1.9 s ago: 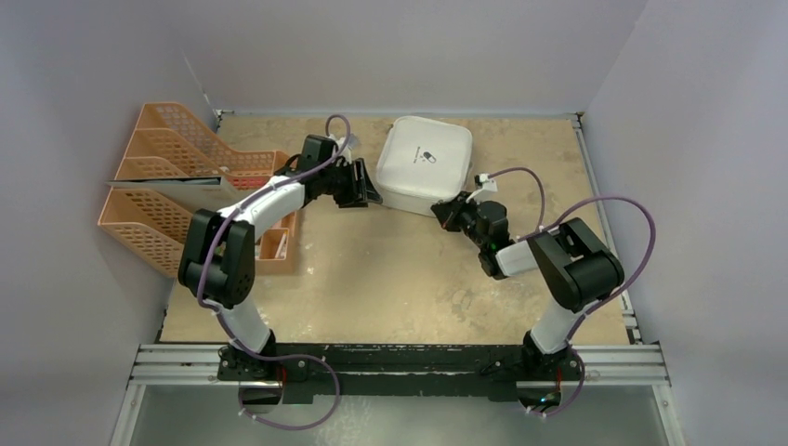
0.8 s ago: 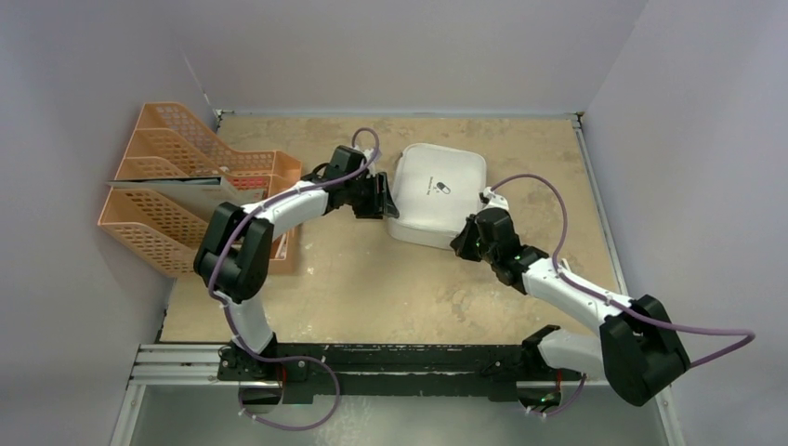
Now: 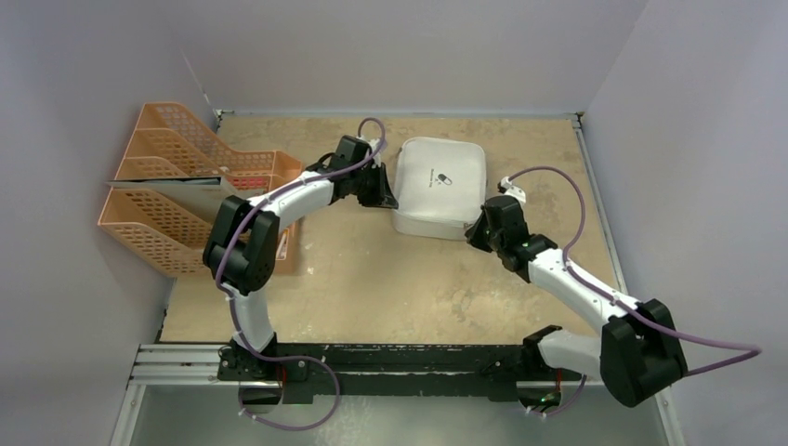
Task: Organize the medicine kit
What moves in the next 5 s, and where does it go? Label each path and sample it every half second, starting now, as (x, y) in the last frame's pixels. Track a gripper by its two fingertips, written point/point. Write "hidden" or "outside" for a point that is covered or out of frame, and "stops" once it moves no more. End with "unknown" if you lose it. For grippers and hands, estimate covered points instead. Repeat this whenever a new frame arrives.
white zippered medicine case: (440, 187) (427, 185) (427, 185) (427, 184) (424, 181) (421, 179) (419, 178) (411, 174) (404, 175) stops
robot's left gripper: (391, 205)/(393, 205) (375, 194)/(377, 194) (376, 195)/(378, 195) (376, 195)/(378, 195) (375, 196)/(377, 196) (373, 197)/(375, 197) (373, 198)/(375, 198) (365, 187)/(367, 187) (366, 184)/(379, 182) (378, 216)/(391, 207) (377, 213)/(389, 203)
robot's right gripper: (472, 234)/(472, 234) (473, 230)/(473, 230) (445, 228)/(460, 228) (430, 231)/(449, 229) (444, 220)/(444, 220) (459, 219)/(459, 219) (463, 213)/(463, 213) (446, 207)/(446, 207) (415, 217)/(415, 217) (406, 221)/(406, 221) (397, 223)/(397, 223)

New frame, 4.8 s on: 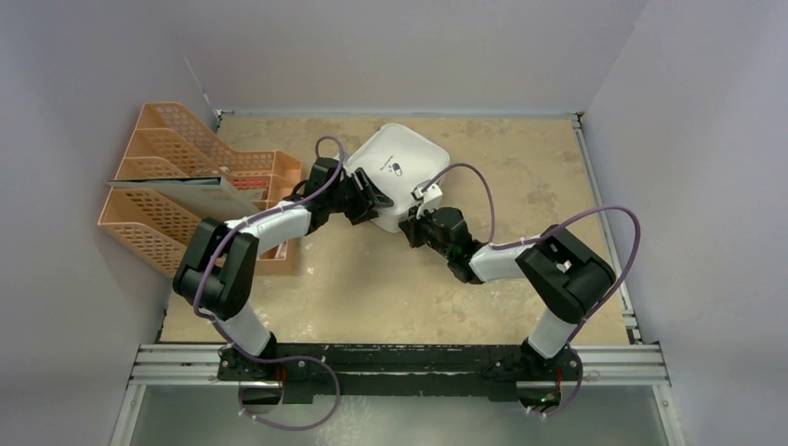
robot's left gripper: (379, 212)/(392, 202) (376, 212)/(384, 207) (376, 209)/(383, 205) (373, 206)/(380, 204) (370, 206)/(376, 204) (354, 183)/(362, 181) (356, 180)/(371, 177) (374, 215)/(389, 208) (384, 221)/(398, 213) (387, 222)/(401, 213) (393, 219)/(402, 212)
robot's right gripper: (399, 223)/(399, 223) (404, 222)/(404, 222) (416, 212)/(416, 212) (440, 191)/(440, 191) (459, 184)/(459, 184) (446, 214)/(446, 214) (416, 236)/(416, 236) stops

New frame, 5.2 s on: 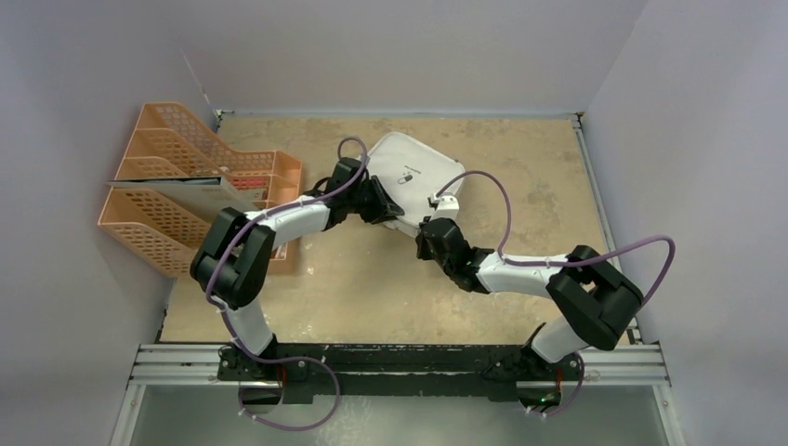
robot's right gripper: (420, 237)/(420, 237) (431, 232)/(431, 232) (439, 228)/(439, 228) (444, 211)/(444, 211) (419, 238)/(429, 233) (408, 233)/(422, 227) (409, 235)/(418, 231) (408, 233)/(418, 230) (411, 231)/(413, 231) (417, 230)/(417, 230) (431, 225)/(431, 225)

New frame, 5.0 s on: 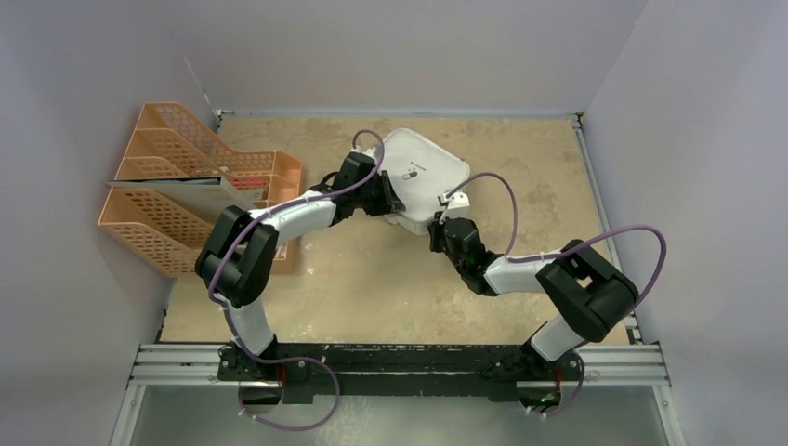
white zippered medicine case: (417, 180) (419, 181) (420, 181) (417, 181) (405, 181) (397, 187) (394, 190) (393, 188) stops
robot's left gripper: (397, 212)/(401, 211) (396, 212)/(401, 211) (395, 213)/(399, 212) (391, 210)/(395, 209) (351, 180)/(362, 178) (370, 221)/(385, 217) (376, 221)/(394, 211) (372, 220)/(388, 214) (365, 222)/(381, 206) (370, 225)/(382, 210) (377, 213)/(379, 211)
robot's right gripper: (432, 224)/(432, 224) (448, 211)/(448, 211) (464, 194)/(464, 194) (468, 190)/(468, 190) (439, 215)/(439, 215) (415, 230)/(415, 230) (404, 237)/(404, 237) (411, 237)/(411, 237) (409, 237)/(409, 237) (407, 236)/(407, 236) (425, 228)/(425, 228)

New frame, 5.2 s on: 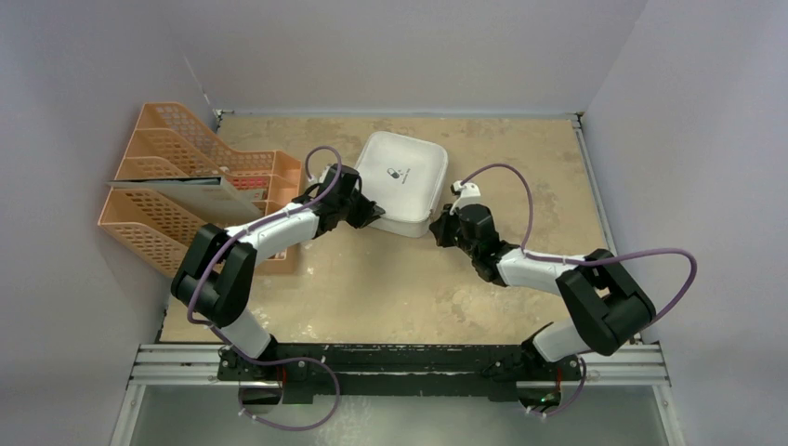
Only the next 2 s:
white zippered medicine case: (399, 184) (402, 185) (412, 192) stops
robot's left gripper: (378, 213)/(380, 211) (380, 214)/(382, 212) (398, 227)/(411, 222) (360, 188)/(388, 189) (341, 217)/(369, 223)
robot's right gripper: (434, 224)/(434, 224) (455, 210)/(455, 210) (463, 203)/(474, 204) (462, 192)/(496, 194) (473, 218)/(506, 221)

